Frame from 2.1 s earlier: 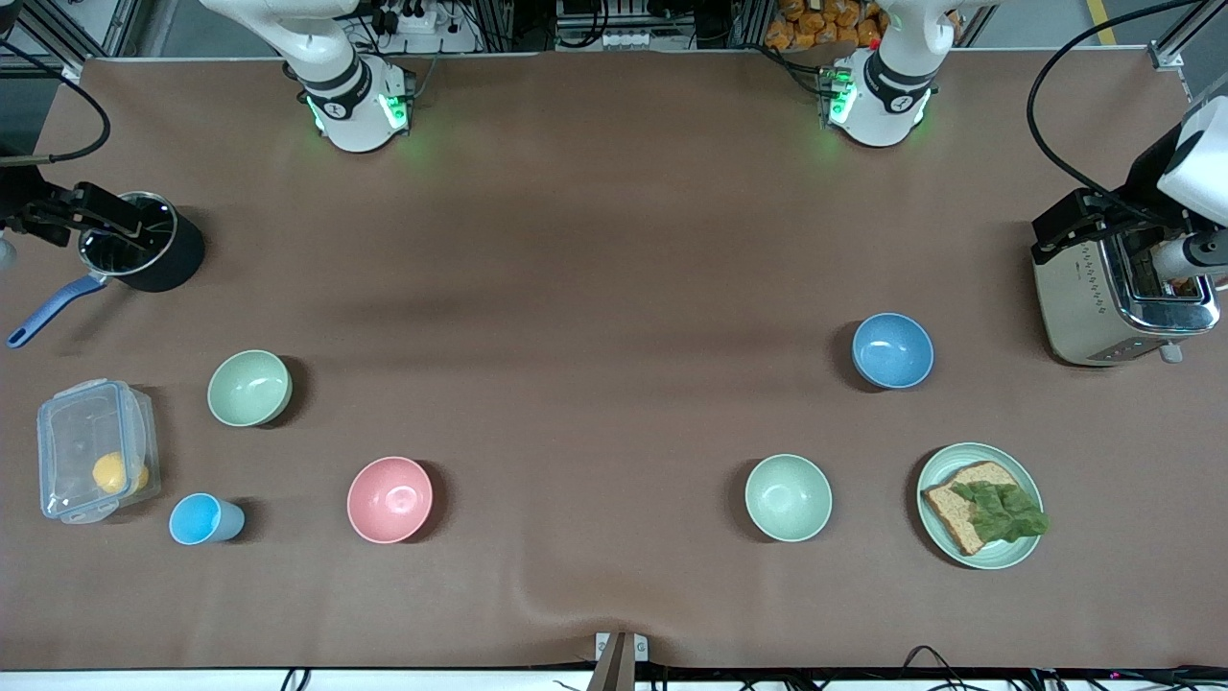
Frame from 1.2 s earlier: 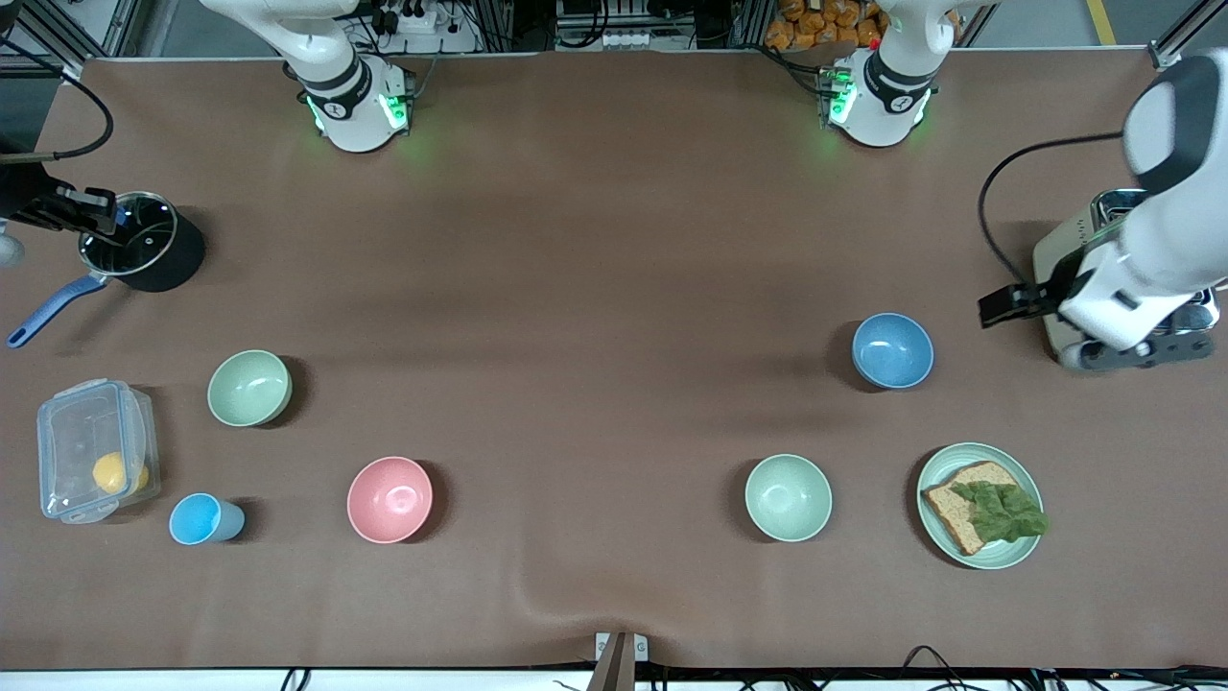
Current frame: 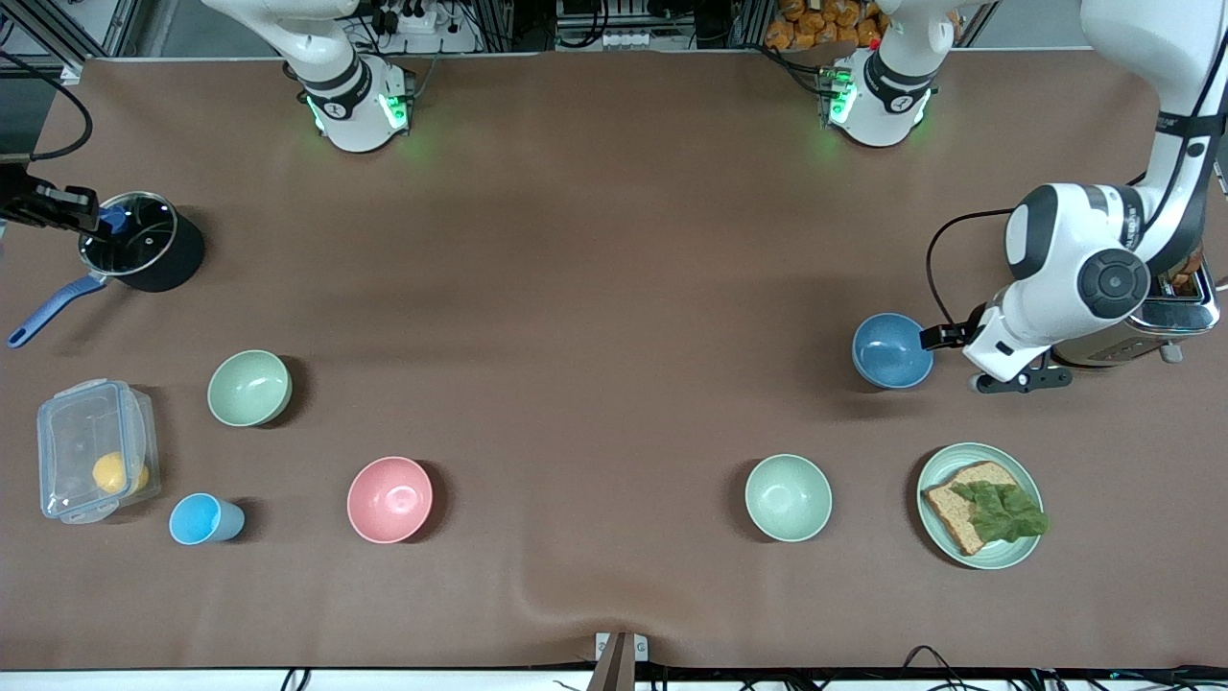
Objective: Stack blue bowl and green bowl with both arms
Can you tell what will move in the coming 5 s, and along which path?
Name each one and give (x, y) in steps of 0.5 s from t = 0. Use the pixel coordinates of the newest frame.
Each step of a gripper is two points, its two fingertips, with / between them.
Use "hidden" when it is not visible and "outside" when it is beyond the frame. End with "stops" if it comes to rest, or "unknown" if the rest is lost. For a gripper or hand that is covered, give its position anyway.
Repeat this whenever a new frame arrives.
blue bowl: (892, 351) (892, 351) (892, 351) (893, 351) (894, 356) (894, 366) (895, 373) (888, 374) (870, 368) (861, 363) (853, 358)
green bowl: (249, 388) (249, 388) (249, 388) (249, 388) (249, 388) (249, 388) (252, 388) (265, 387) (315, 387) (417, 401) (519, 415)
robot's left gripper: (928, 346)/(983, 341) (915, 351)/(966, 345) (918, 351)/(955, 347) (920, 351)/(946, 348) (931, 351)/(934, 351) (933, 358)/(936, 357) (932, 367)/(935, 367) (923, 368)/(926, 367) (906, 362)/(909, 361) (902, 355)/(905, 354) (891, 353)/(894, 352)
robot's right gripper: (108, 234)/(109, 234) (127, 250)/(128, 250) (142, 297)/(142, 297) (136, 331)/(157, 333) (140, 333)/(191, 342) (179, 365)/(222, 377) (216, 374)/(246, 384) (233, 377)/(235, 378) (267, 370)/(269, 370) (389, 376)/(391, 377) (498, 387)/(499, 388)

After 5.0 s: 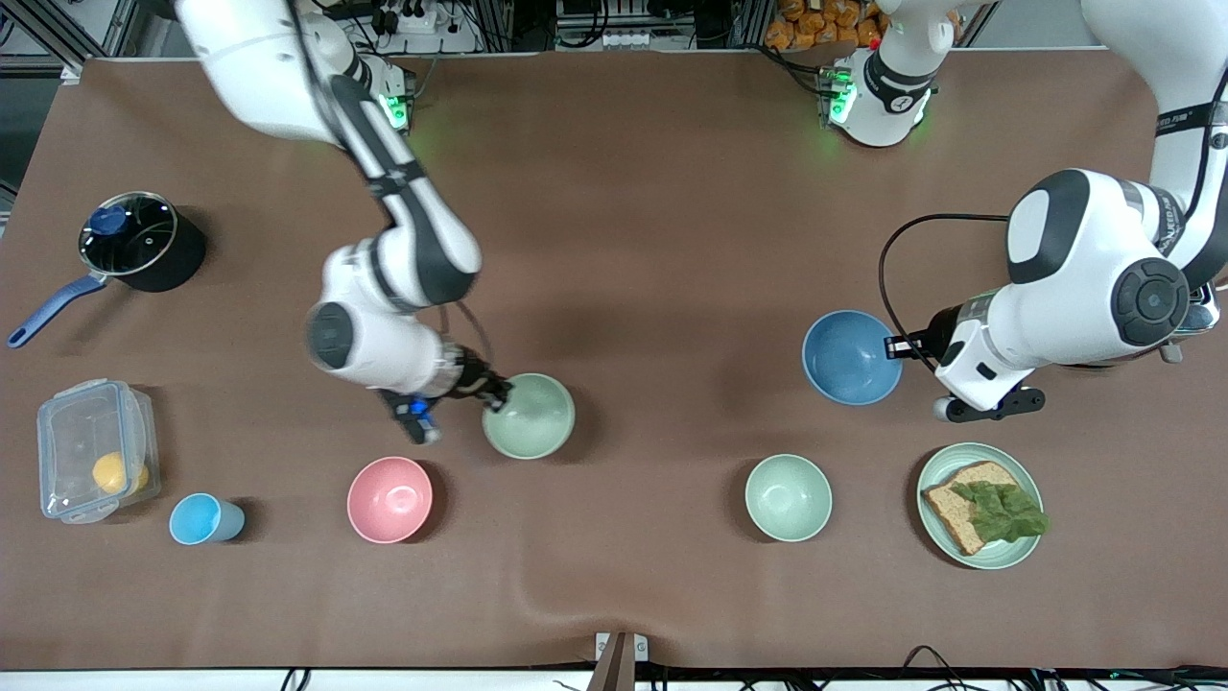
blue bowl: (852, 357) (828, 354) (812, 351) (780, 358) (729, 363) (687, 359) (651, 352) (626, 360) (608, 378) (600, 398) (597, 406)
green bowl: (528, 417) (582, 414) (595, 413) stops
robot's left gripper: (889, 352)/(893, 352) (864, 349)/(867, 348) (850, 347)/(853, 346) (816, 350)/(819, 349) (759, 354)/(761, 353) (720, 353)/(722, 353) (682, 346)/(684, 346) (651, 352)/(654, 351) (641, 372)/(644, 372) (633, 392)/(636, 391) (630, 400)/(633, 400)
robot's right gripper: (508, 387)/(509, 388) (579, 380)/(581, 383) (537, 363)/(562, 396) (379, 353)/(416, 391) (455, 379)/(483, 421) (517, 408)/(535, 452) (543, 411)/(558, 455) (546, 411)/(560, 456) (531, 420)/(542, 466) stops

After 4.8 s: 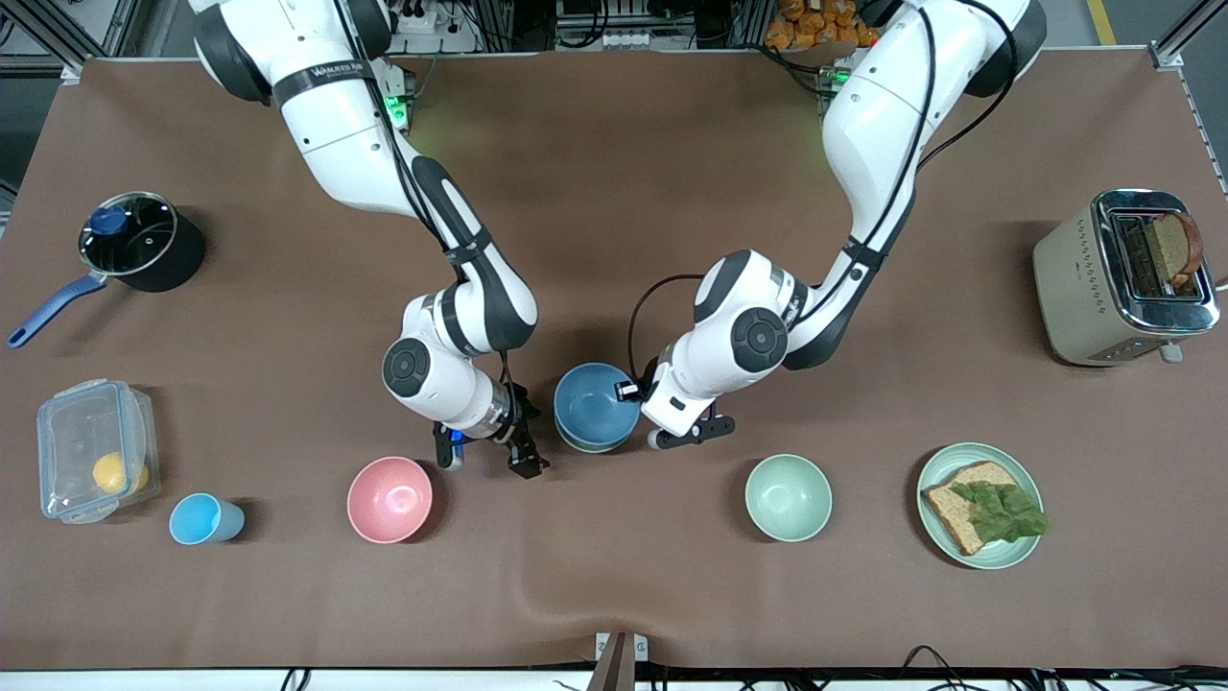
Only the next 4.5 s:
robot's left gripper: (629, 397)/(631, 397) (629, 402)/(631, 402) (626, 403)/(628, 402) (625, 404)/(629, 403) (607, 412)/(643, 405) (654, 391)/(712, 380) (826, 331)/(897, 316) (920, 290)/(999, 280) (992, 266)/(1071, 254) (1032, 261)/(1115, 252)
robot's right gripper: (536, 418)/(544, 465) (536, 418)/(545, 465) (537, 419)/(545, 467) (537, 425)/(544, 473) (536, 424)/(543, 473) (479, 415)/(497, 466) (318, 374)/(349, 419) (172, 326)/(229, 344) (102, 285)/(177, 289) (86, 256)/(164, 260)

